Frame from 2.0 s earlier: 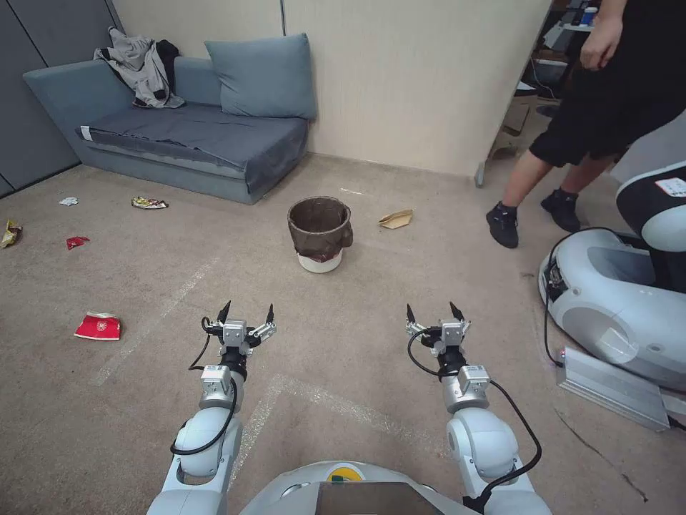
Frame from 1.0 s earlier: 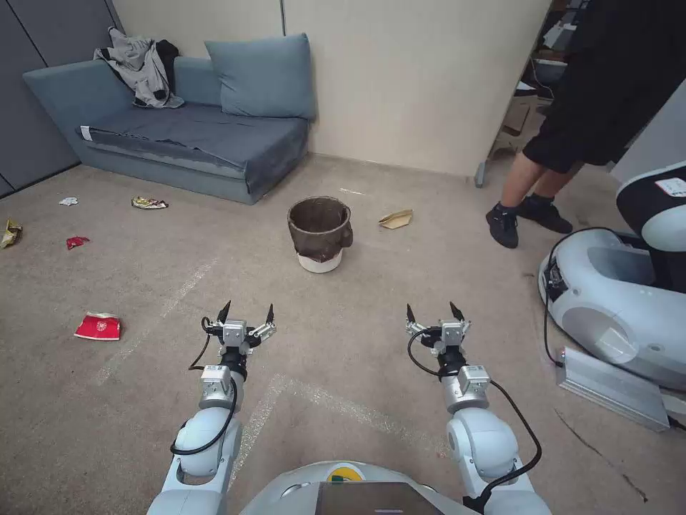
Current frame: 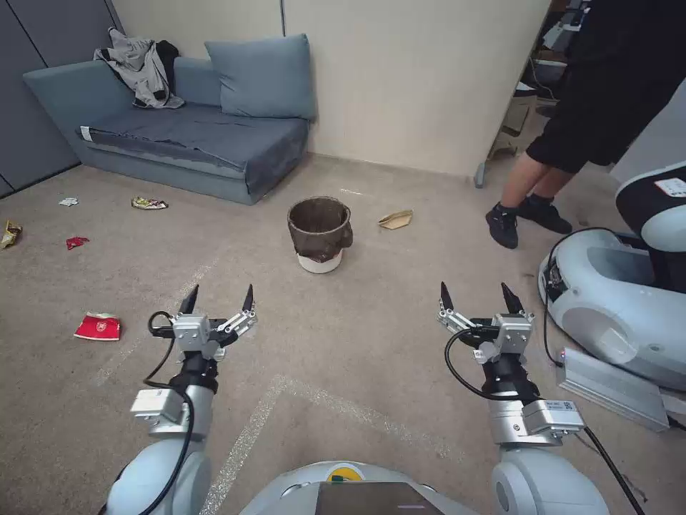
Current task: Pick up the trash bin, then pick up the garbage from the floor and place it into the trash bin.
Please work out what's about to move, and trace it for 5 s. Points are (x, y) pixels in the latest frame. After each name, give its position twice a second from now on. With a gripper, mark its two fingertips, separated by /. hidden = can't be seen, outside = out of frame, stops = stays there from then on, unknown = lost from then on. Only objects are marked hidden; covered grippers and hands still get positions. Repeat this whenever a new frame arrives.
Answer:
trash bin with dark liner: (319, 234) (319, 234) (319, 234) (319, 235) (318, 237) (318, 241) (318, 248) (318, 255) (316, 266) (315, 277) (315, 290)
brown paper bag: (396, 220) (396, 220) (395, 220) (395, 220) (394, 222) (396, 226) (398, 230) (400, 236) (401, 243) (403, 251) (407, 260)
robot's left gripper: (196, 286)/(250, 284) (185, 292)/(240, 288) (178, 287)/(236, 282) stops
robot's right gripper: (501, 287)/(444, 286) (492, 291)/(438, 291) (474, 297)/(424, 299) (480, 295)/(428, 296) (481, 295)/(429, 297) (481, 295)/(428, 296) (478, 296)/(427, 298) stops

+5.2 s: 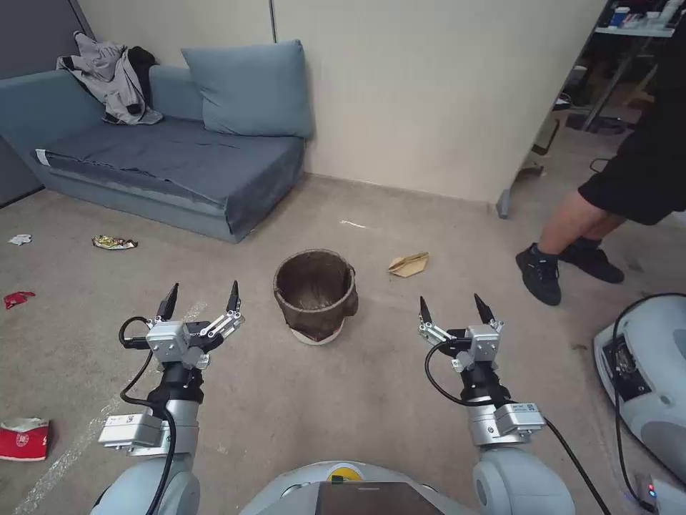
trash bin with dark liner: (315, 295) (313, 309) (313, 326) (312, 334) stops
brown paper bag: (408, 264) (409, 274) (413, 285) (414, 290) stops
robot's left gripper: (179, 287)/(236, 282) (178, 286)/(236, 282) (179, 287)/(236, 282) (180, 286)/(237, 282) (193, 284)/(246, 284) (208, 292)/(255, 293) (233, 292)/(272, 293) (249, 299)/(286, 301) (247, 311)/(283, 311) (251, 316)/(286, 315) (252, 318)/(287, 317)

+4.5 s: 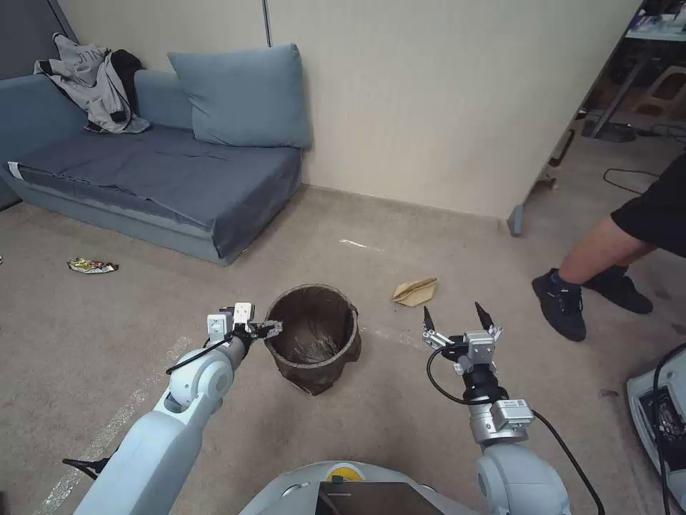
trash bin with dark liner: (312, 337) (312, 337) (312, 337) (312, 337) (311, 338) (312, 340) (309, 337) (298, 324) (291, 317) (286, 312) (281, 308)
robot's left gripper: (251, 316)/(286, 315) (252, 318)/(287, 317) (253, 323)/(287, 322) (257, 325)/(286, 324) (270, 327)/(279, 327) (276, 329)/(277, 329) (269, 318)/(270, 318) (255, 306)/(256, 306) (238, 302)/(239, 302) (229, 294)/(230, 294) (230, 295)/(231, 294)
robot's right gripper: (475, 306)/(426, 309) (473, 305)/(425, 309) (472, 305)/(424, 309) (470, 305)/(422, 309) (467, 305)/(420, 310) (467, 304)/(419, 309) (468, 301)/(420, 306) (463, 298)/(415, 304) (462, 297)/(414, 302) stops

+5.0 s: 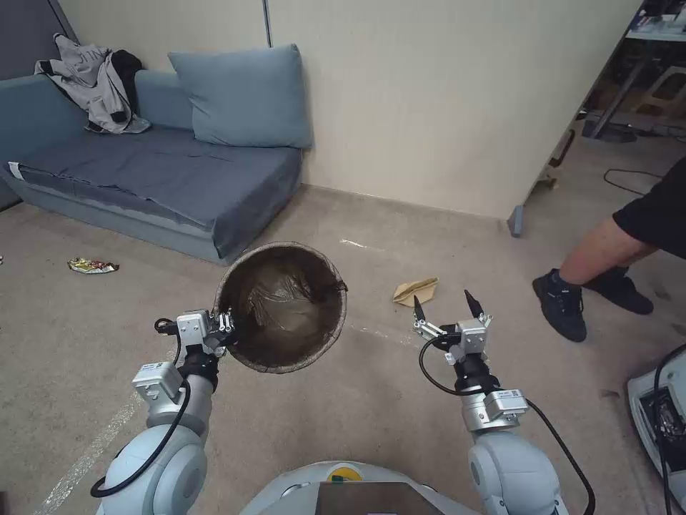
brown paper bag: (415, 292) (416, 299) (418, 307) (422, 320) (429, 338) (433, 358) (437, 371) stops
robot's right gripper: (464, 294)/(416, 298) (464, 294)/(416, 299) (462, 296)/(414, 301) (461, 297)/(414, 302) (460, 297)/(413, 302) (460, 297)/(414, 302) (462, 298)/(416, 302) (471, 307)/(428, 306) (466, 326)/(428, 322) (464, 344)/(430, 334) (464, 355)/(432, 339)

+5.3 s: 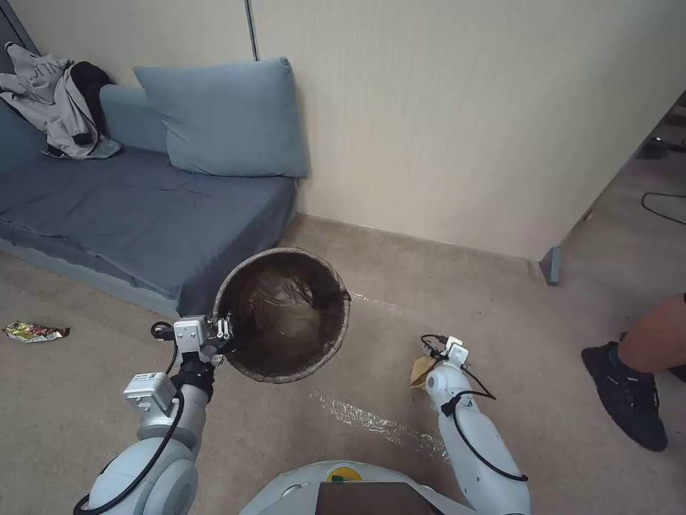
trash bin with dark liner: (282, 315) (283, 315) (284, 315) (284, 314) (284, 314) (284, 313) (285, 313) (286, 315) (289, 323) (292, 331) (295, 335)
brown paper bag: (437, 371) (438, 370) (439, 369) (438, 368) (436, 367) (436, 356) (439, 328) (432, 291) (397, 256) (346, 264) (314, 287)
robot's left gripper: (230, 299)/(231, 298) (231, 298)/(232, 298) (234, 298)/(235, 298) (233, 298)/(234, 297) (233, 297)/(234, 297) (233, 296)/(234, 296) (233, 295)/(234, 295) (235, 298)/(236, 298) (239, 304)/(240, 304) (243, 310)/(244, 310) (246, 314)/(247, 314)
robot's right gripper: (462, 359)/(431, 342) (464, 366)/(433, 349) (467, 365)/(435, 349) (462, 368)/(438, 355) (453, 363)/(447, 360) (452, 361)/(452, 361) (458, 323)/(458, 323) (441, 260)/(440, 260) (406, 218)/(406, 218) (341, 239)/(341, 239) (301, 263)/(301, 263)

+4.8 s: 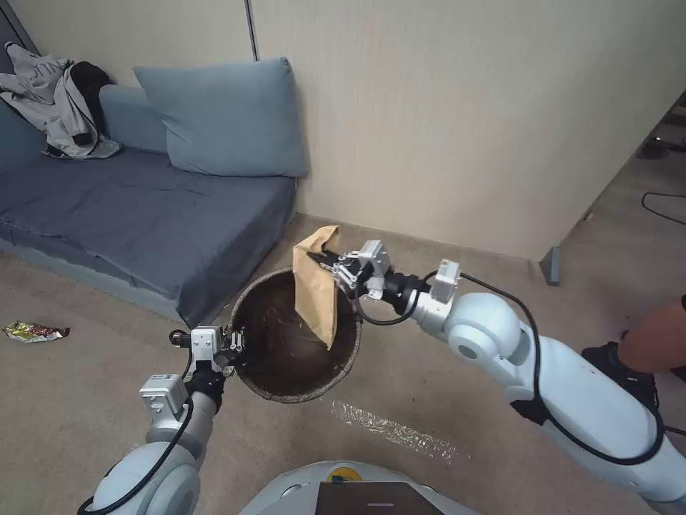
brown paper bag: (316, 285) (310, 289) (305, 293) (303, 296) (308, 298) (312, 301) (303, 312) (290, 323) stops
robot's right gripper: (311, 257)/(311, 257) (286, 272)/(286, 272) (282, 284)/(274, 297) (296, 278)/(273, 314) (300, 283)/(273, 325) (304, 296)/(277, 339) (306, 301)/(279, 344) (307, 293)/(278, 337) (348, 265)/(315, 300) (399, 263)/(359, 282) (436, 301)/(390, 312)

